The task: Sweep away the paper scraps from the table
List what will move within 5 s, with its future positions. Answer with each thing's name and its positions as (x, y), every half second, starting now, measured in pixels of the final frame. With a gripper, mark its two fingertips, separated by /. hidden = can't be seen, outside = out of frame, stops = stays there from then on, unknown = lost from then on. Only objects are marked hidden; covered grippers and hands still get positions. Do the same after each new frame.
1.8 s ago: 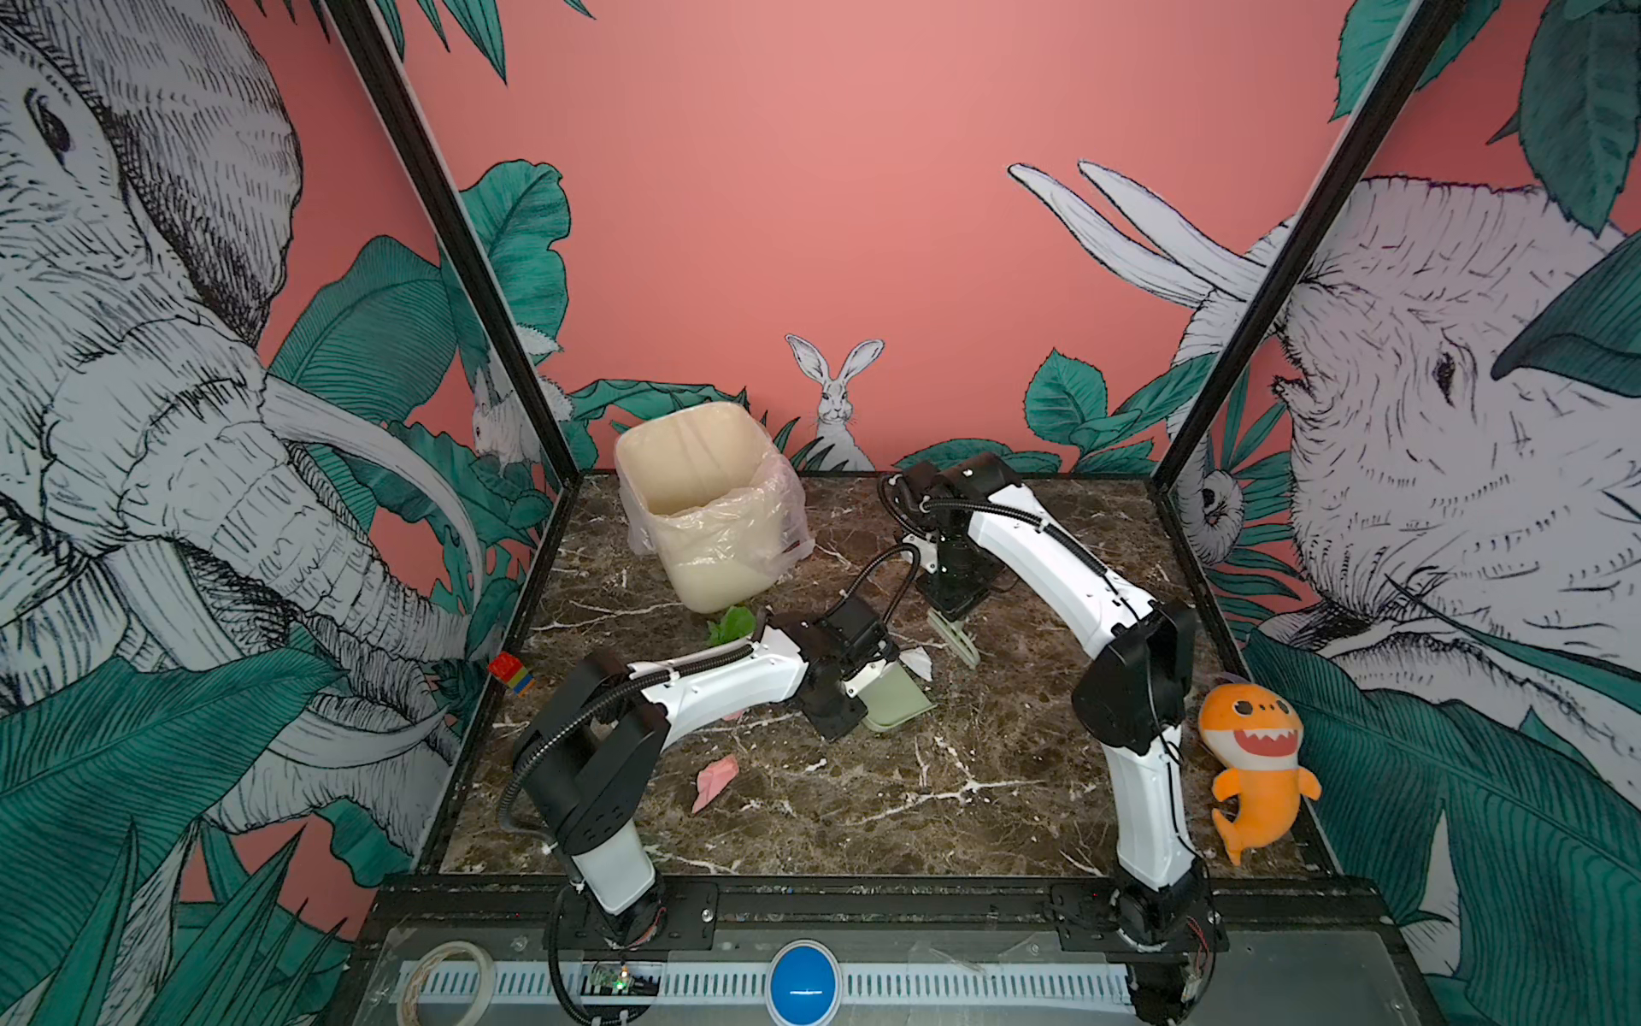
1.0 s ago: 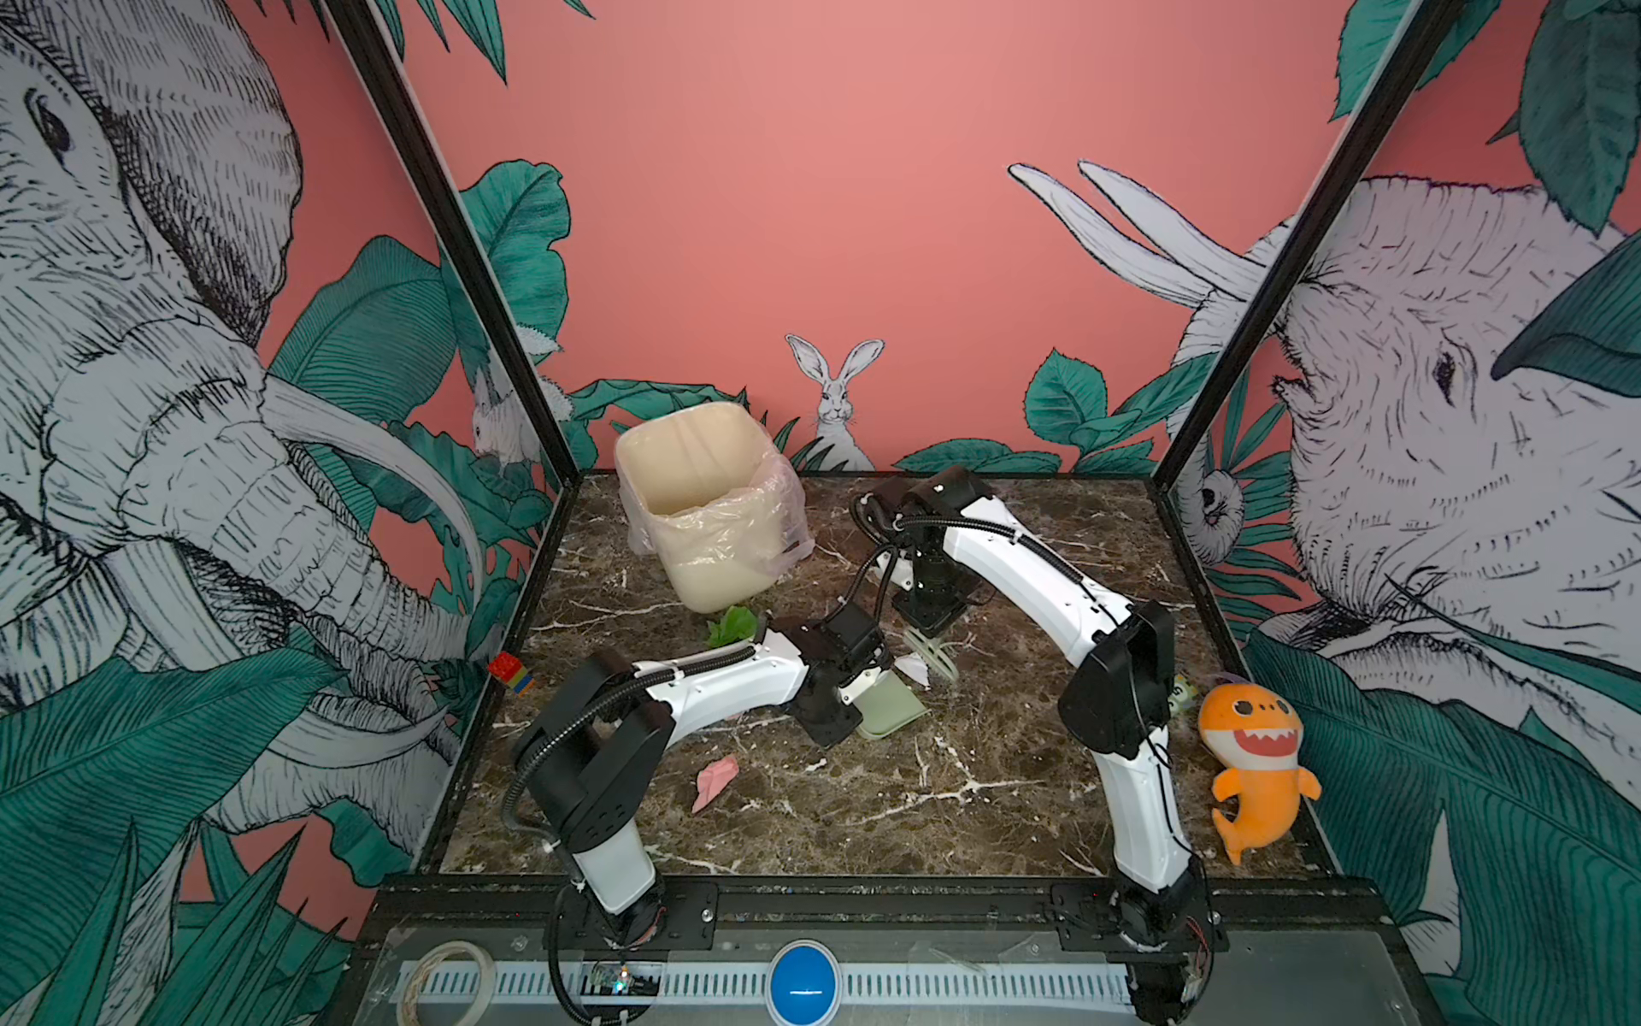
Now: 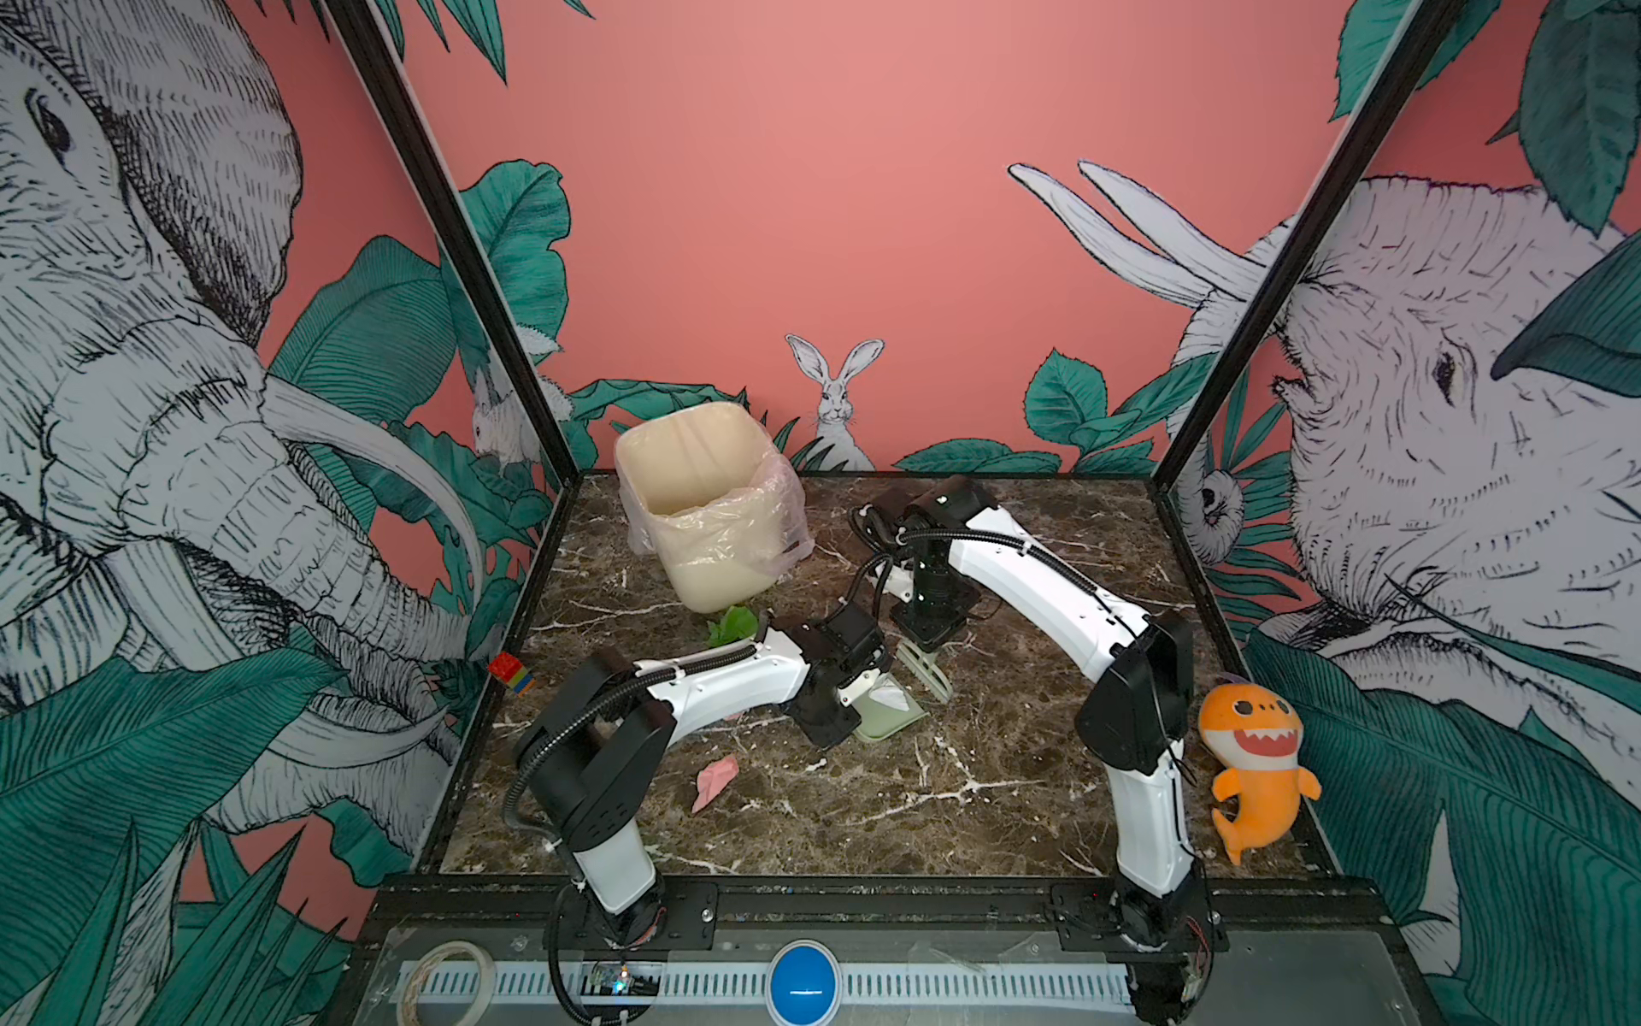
pale green dustpan: (879, 708) (877, 712) (880, 681) (884, 642) (871, 592) (793, 501) (746, 446) hidden (692, 423) stops
pale green hand brush: (923, 664) (912, 671) (939, 669) (974, 665) (1002, 662) (1002, 662) (1000, 662) (995, 662) (990, 669) (985, 669) (977, 680)
white paper scrap: (887, 693) (885, 699) (889, 669) (895, 631) (885, 585) (808, 510) (762, 464) hidden hidden hidden hidden
robot's left gripper: (827, 727)/(833, 734) (823, 731)/(828, 739) (822, 730)/(828, 737) (836, 697)/(842, 704) (827, 620)/(836, 626) (762, 518)/(772, 523) (674, 492)/(685, 495) (607, 480)/(617, 487) (619, 478)/(624, 488) (634, 454)/(636, 464) (629, 441)/(633, 451)
robot's right gripper: (931, 651)/(934, 649) (914, 662)/(916, 660) (921, 668)/(923, 666) (989, 640)/(992, 638) (1019, 642)/(1022, 640) (1021, 642)/(1024, 641) (1019, 643)/(1022, 641) (1016, 642)/(1018, 641) (1012, 650)/(1014, 649) (1006, 649)/(1009, 648) (999, 659)/(1002, 658)

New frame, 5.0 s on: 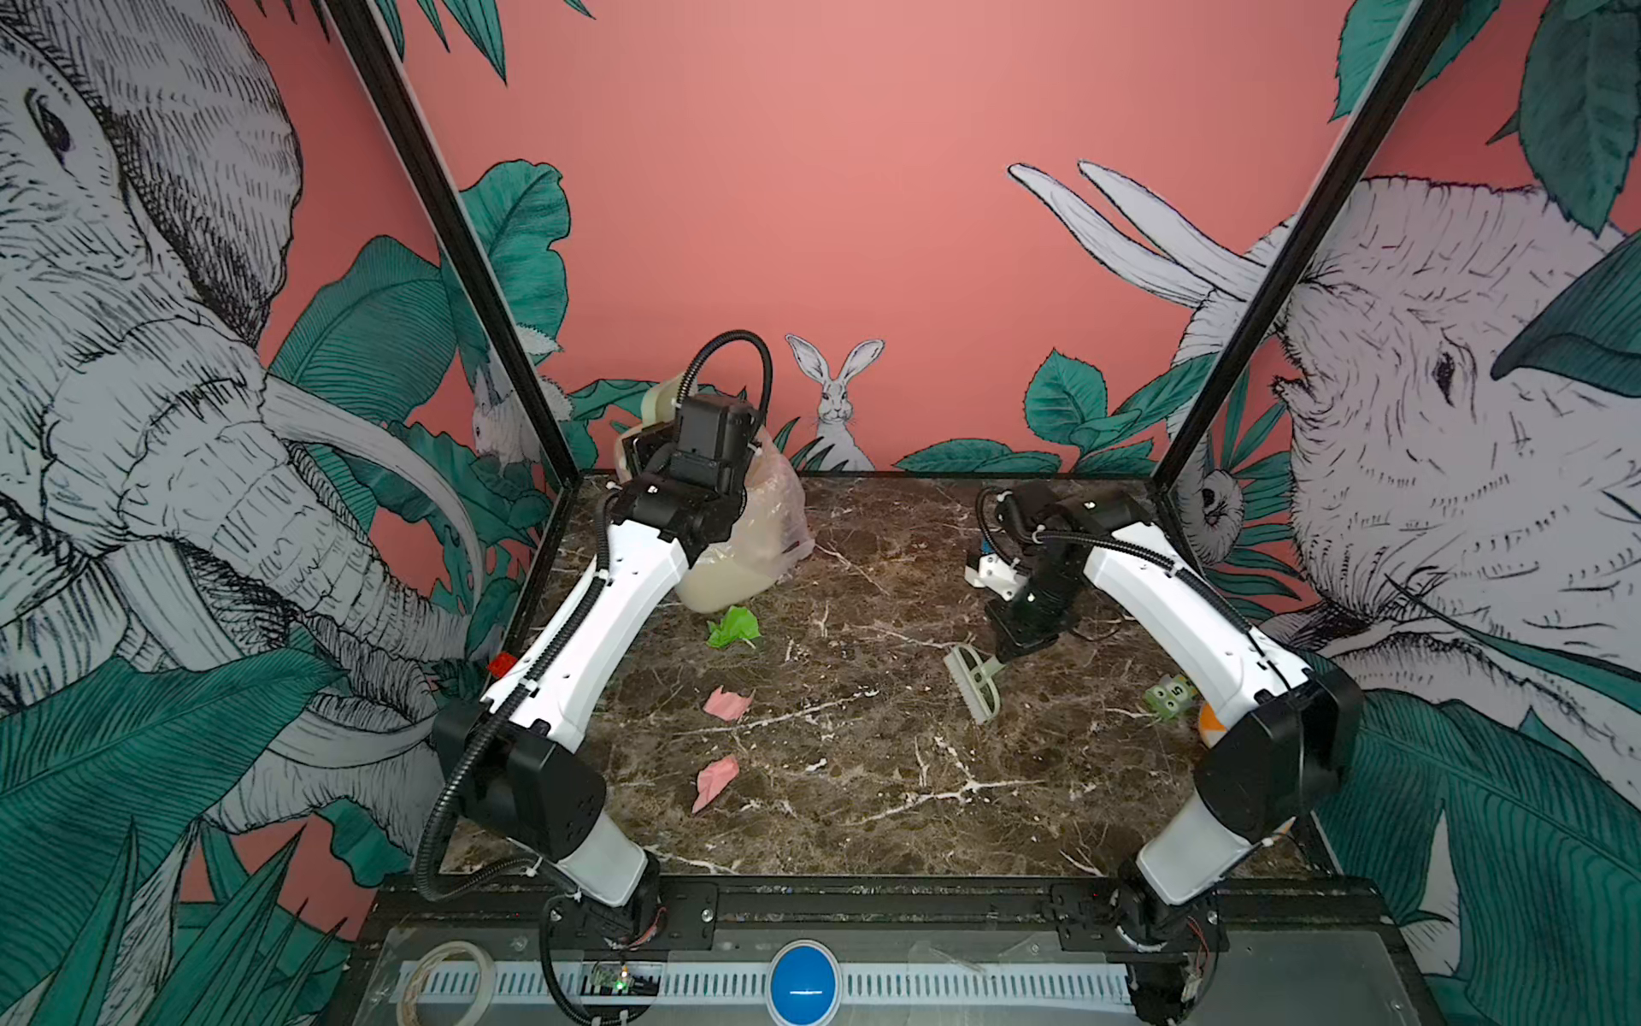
pale green dustpan: (692, 410) (697, 421) (726, 465) (736, 492) (740, 503) (749, 503) (754, 505) (756, 512) (756, 516) (749, 543) (737, 555)
pale green hand brush: (977, 680) (869, 698) (749, 737) (708, 761) (753, 753) (786, 724) (715, 716) (717, 716) (776, 709) (760, 677) (724, 657)
long pink paper scrap: (715, 780) (715, 780) (715, 780) (721, 776) (757, 756) (802, 731) (800, 728) (800, 729) (804, 729) (820, 723) (820, 723)
small pink paper scrap: (728, 703) (728, 703) (728, 703) (728, 703) (728, 703) (728, 703) (728, 703) (739, 701) (789, 694) (819, 689) (820, 685)
robot's left gripper: (629, 441)/(633, 451) (648, 468)/(658, 475) (679, 512)/(689, 517) (686, 543)/(696, 548) (687, 556)/(697, 561) (701, 557)/(711, 562) (705, 562)/(715, 567) (706, 572)/(716, 577) (703, 576)/(713, 582) (703, 604)/(713, 609) (696, 613)/(706, 617)
robot's right gripper: (999, 659)/(1002, 658) (902, 680)/(904, 678) (793, 717)/(795, 716) (743, 743)/(745, 743) (800, 725)/(802, 724) (819, 707)/(821, 706) (752, 702)/(755, 702) (746, 705)/(748, 705) (838, 706)/(840, 706) (784, 662)/(787, 662) (748, 649)/(750, 650)

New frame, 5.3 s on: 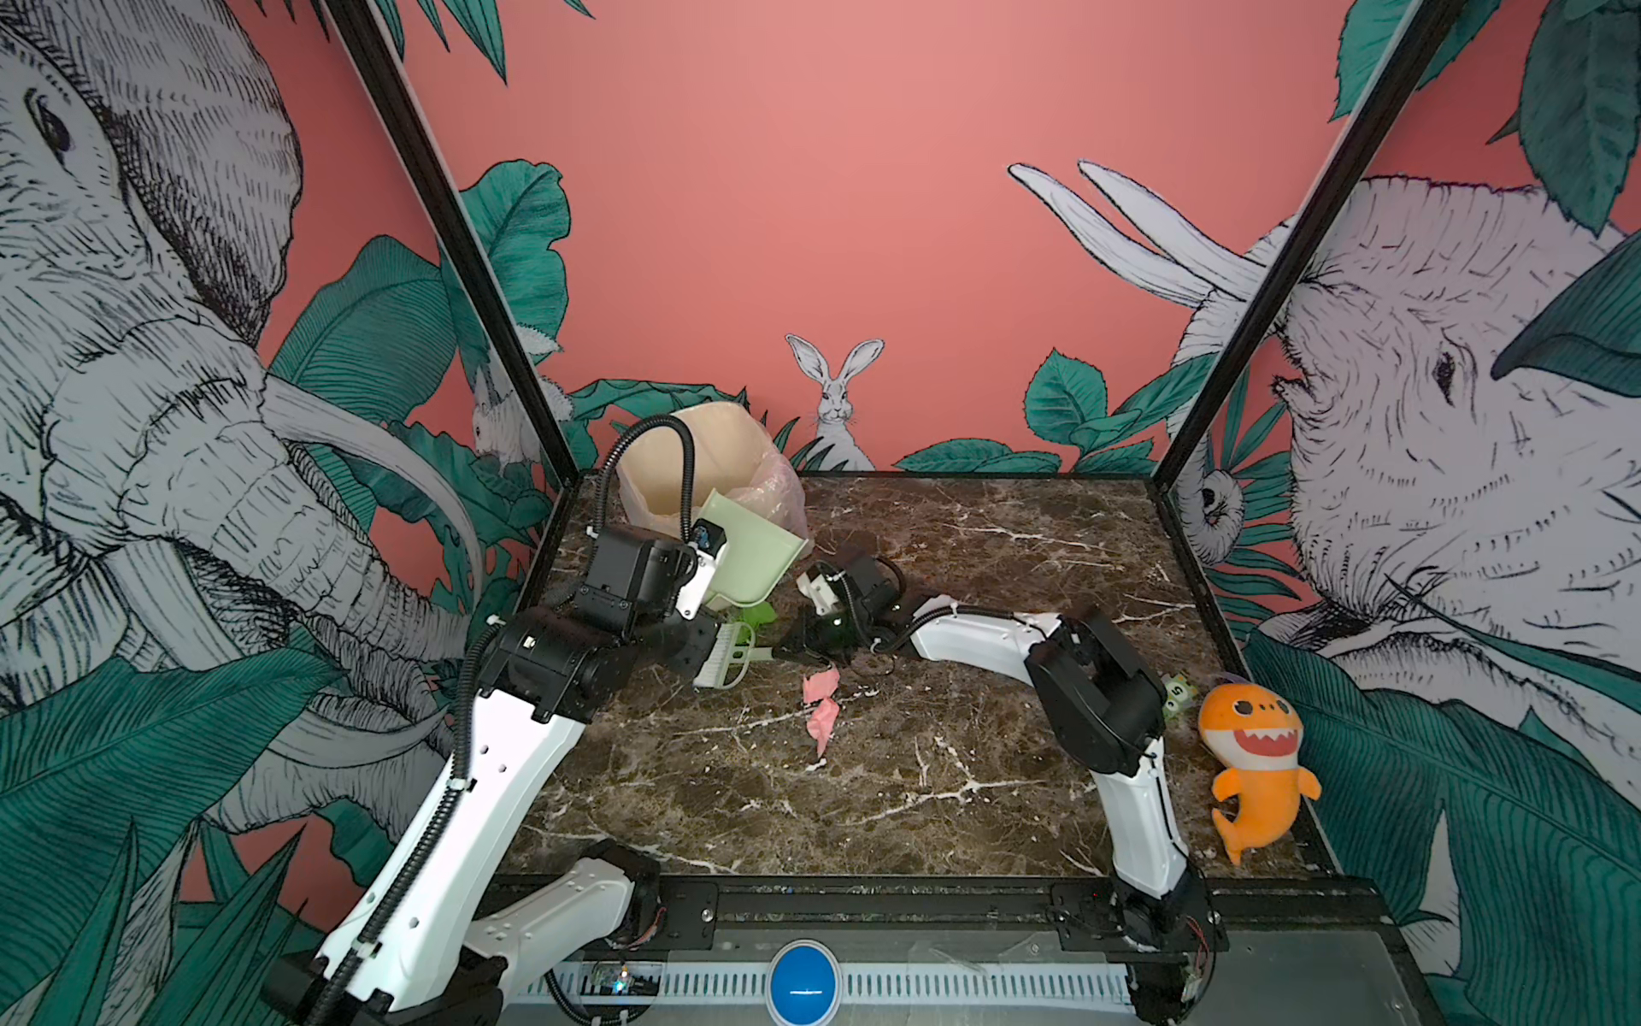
pale green dustpan: (744, 551) (744, 572) (747, 616) (752, 630) (771, 639) (792, 650) (809, 675) (837, 725) (866, 738) (877, 742) (879, 744)
pale green hand brush: (733, 654) (814, 643) (851, 652) (819, 702) (878, 696) (925, 691) (943, 658) (979, 643) (983, 641) (966, 642) (962, 648)
long pink paper scrap: (820, 723) (821, 724) (823, 726) (833, 723) (883, 711) (926, 703) stops
small pink paper scrap: (820, 685) (826, 686) (848, 690) (852, 688) (891, 680) (928, 675) stops
green paper scrap: (751, 616) (811, 597) (826, 593) stops
robot's left gripper: (696, 614)/(706, 619) (698, 625)/(708, 630) (708, 673)/(718, 678) (708, 681)/(718, 686) (719, 684)/(729, 688) (752, 696)/(761, 701) (770, 716)/(779, 721) (786, 751)/(794, 758) (816, 753)/(822, 761) (826, 759)/(832, 768) (829, 762)/(835, 770)
robot's right gripper: (775, 652)/(777, 652) (858, 648)/(860, 649) (899, 637)/(901, 638) (848, 704)/(850, 704) (906, 685)/(908, 686) (960, 684)/(963, 685) (975, 643)/(978, 643) (1006, 627)/(1009, 627) (1003, 626)/(1006, 625) (977, 623)/(979, 621) (972, 633)/(974, 631)

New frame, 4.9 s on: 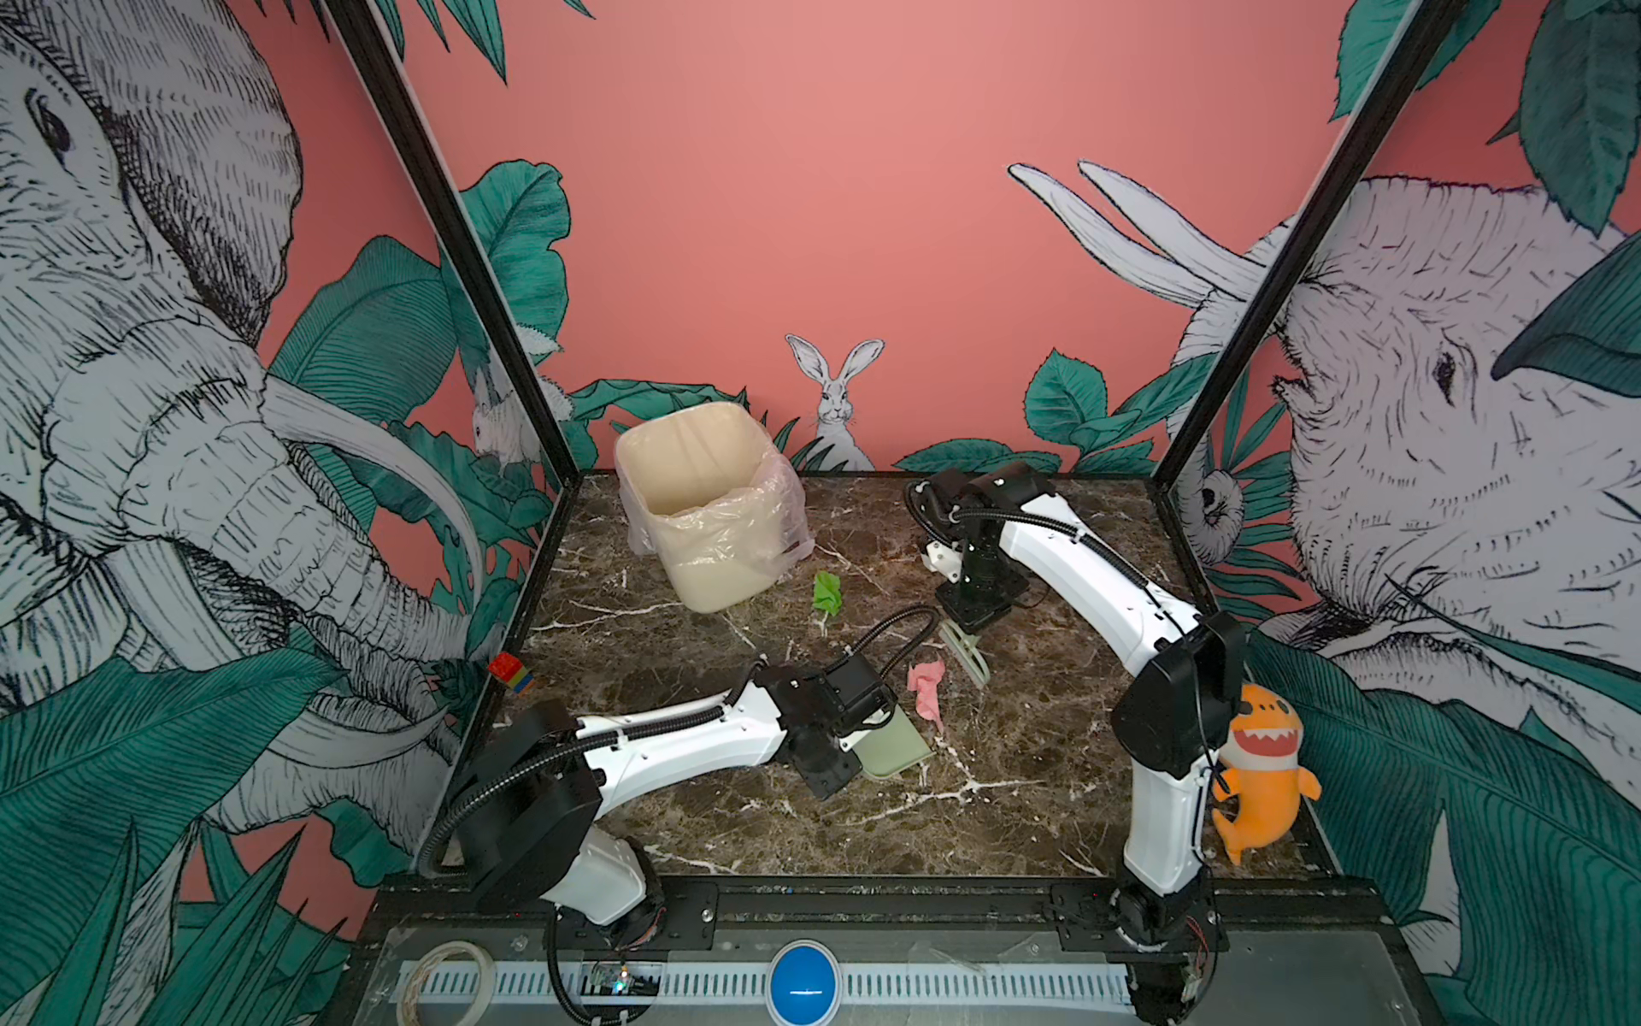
pale green dustpan: (879, 744) (877, 744) (877, 744) (877, 744) (877, 744) (877, 744) (877, 744) (877, 744) (877, 744) (874, 738) (868, 699)
pale green hand brush: (964, 646) (951, 659) (941, 663) (934, 667) (937, 686) (914, 693) (917, 682) (914, 692) (906, 700) (920, 687) (957, 673)
long pink paper scrap: (926, 700) (926, 703) (923, 711) (920, 718) (919, 718) (891, 734) (892, 724) (892, 726) (889, 734) (891, 729) (888, 696)
small pink paper scrap: (926, 675) (923, 680) (910, 688) (897, 695) (896, 695) (879, 709) (889, 699) (884, 707) (874, 720) (876, 718) (867, 687)
robot's right gripper: (974, 631)/(977, 629) (960, 643)/(962, 641) (941, 657)/(943, 655) (944, 651)/(946, 650) (948, 670)/(951, 668) (906, 677)/(908, 675) (928, 659)/(931, 657) (922, 675)/(924, 673) (907, 688)/(910, 686) (933, 675)/(936, 673) (983, 654)/(986, 653)

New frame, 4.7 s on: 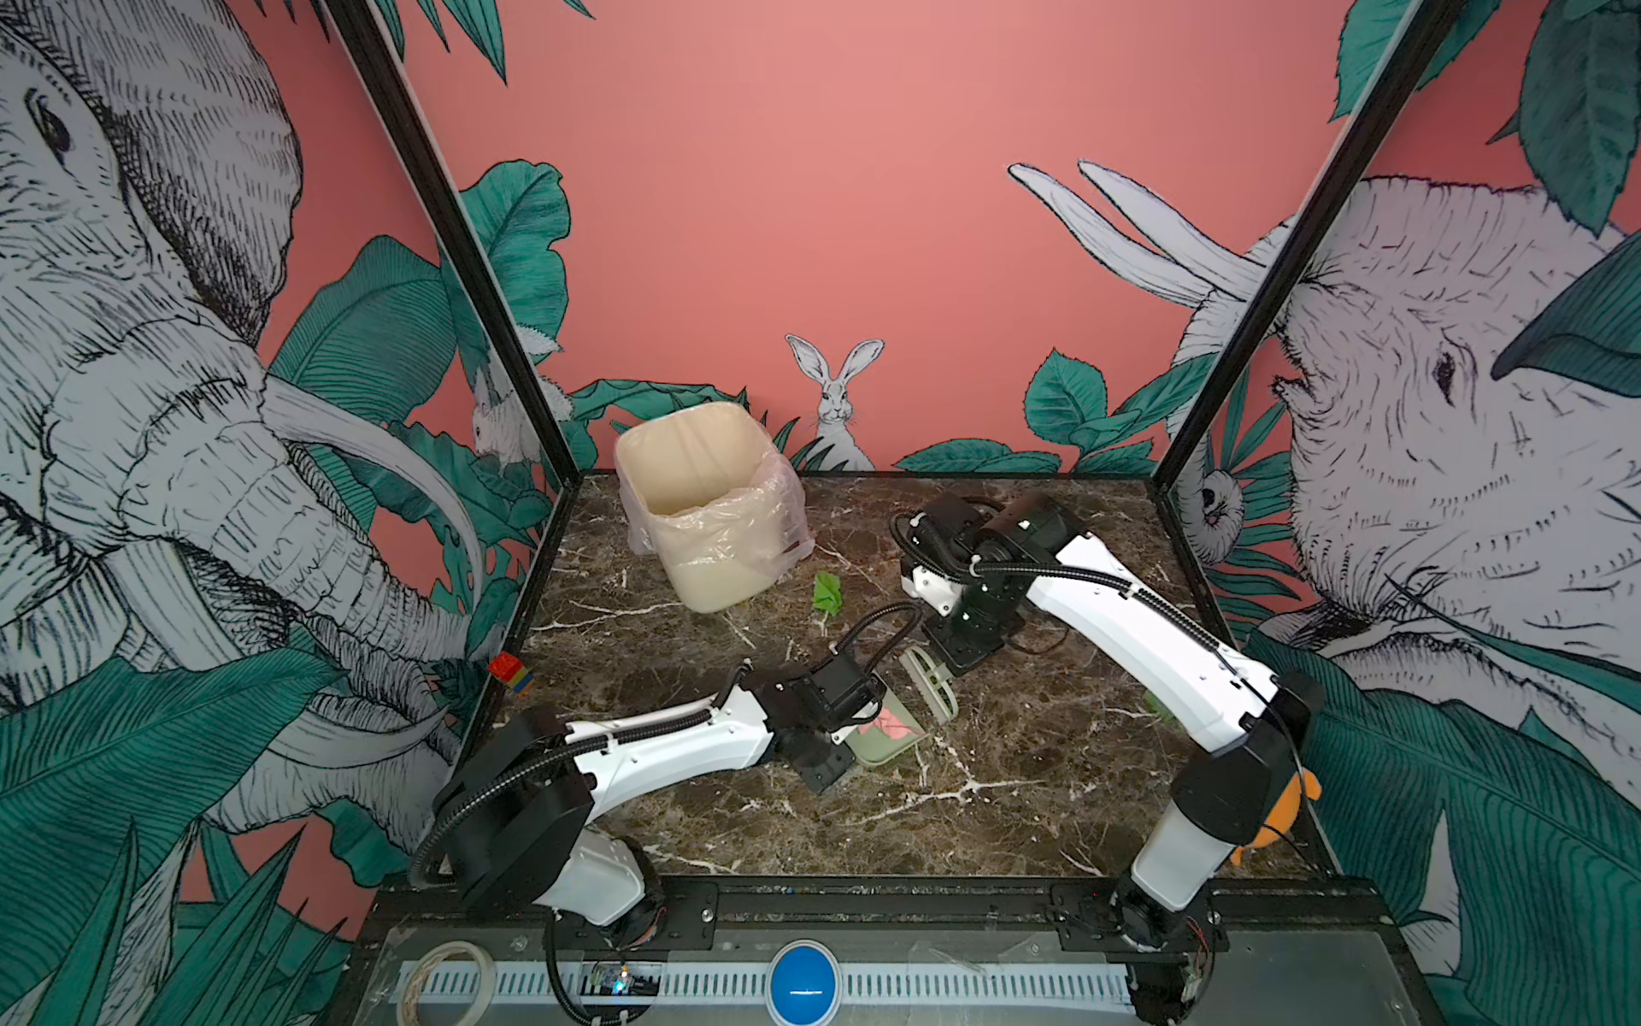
pale green dustpan: (872, 734) (864, 669) (841, 590) (731, 534) (662, 510) (623, 479) (623, 459) hidden (690, 421) (697, 425) (680, 410)
pale green hand brush: (933, 677) (977, 669) (982, 677) (980, 677) (980, 676) (979, 680) (977, 685) (974, 683) (972, 692) (969, 693) (949, 679)
long pink paper scrap: (892, 726) (885, 669) (867, 603) (754, 539) (685, 522) (645, 489) (641, 469) hidden hidden hidden hidden
small pink paper scrap: (877, 716) (859, 662) (831, 593) (721, 544) (658, 525) (623, 494) (623, 472) hidden hidden hidden hidden
robot's left gripper: (824, 752)/(830, 760) (813, 710)/(821, 717) (793, 644)/(802, 649) (698, 593)/(709, 596) (635, 574)/(646, 576) (595, 535)/(607, 537) (590, 508)/(602, 512) (602, 498)/(612, 504) (622, 476)/(628, 485) (627, 474)/(630, 483) (618, 452)/(625, 461)
robot's right gripper: (953, 665)/(955, 663) (1001, 658)/(1004, 657) (1009, 666)/(1011, 665) (1008, 666)/(1011, 665) (1010, 663)/(1013, 662) (1012, 669)/(1015, 668) (1010, 670)/(1013, 669) (1006, 669)/(1009, 668) (1005, 676)/(1008, 675) (1002, 676)/(1005, 676) (990, 676)/(993, 675)

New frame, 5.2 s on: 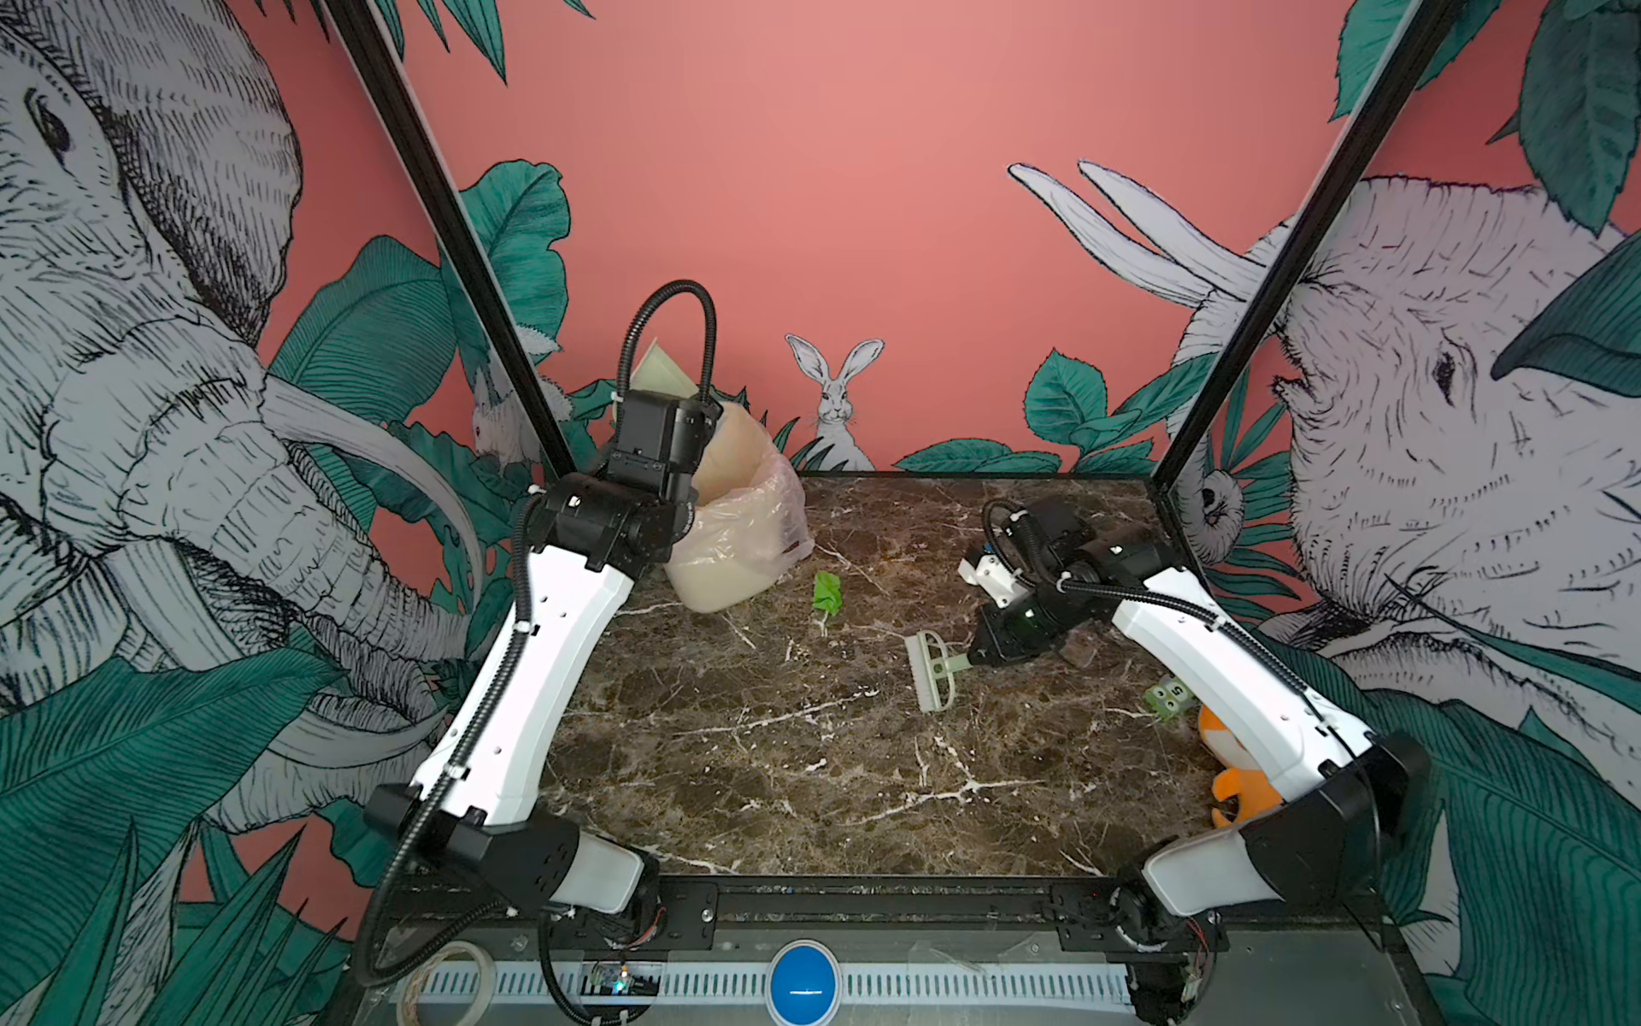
pale green dustpan: (669, 405) (724, 505) (738, 532) (756, 554) (781, 569) (804, 594) (813, 608) (831, 623) (854, 663) (870, 701) (879, 727)
pale green hand brush: (933, 669) (855, 594) (838, 577) (847, 586) (894, 631) (900, 623) (909, 629) (953, 653) (978, 632) (1000, 642) (1001, 664)
green paper scrap: (826, 593) (826, 593) (826, 593) (841, 603) (879, 627) (900, 639) (918, 654) (946, 682) stops
robot's left gripper: (624, 465)/(634, 472) (672, 560)/(683, 566) (681, 592)/(693, 598) (701, 607)/(712, 613) (728, 619)/(739, 627) (757, 643)/(767, 651) (760, 652)/(771, 660) (779, 658)/(789, 667) (804, 698)/(813, 707) (821, 728)/(829, 737) (831, 749)/(837, 759)
robot's right gripper: (970, 659)/(972, 659) (888, 588)/(890, 589) (856, 554)/(858, 555) (870, 590)/(872, 592) (937, 647)/(939, 649) (930, 612)/(931, 614) (942, 632)/(943, 634) (993, 676)/(995, 679) (1014, 630)/(1017, 631) (1024, 638)/(1027, 638) (1017, 655)/(1020, 654)

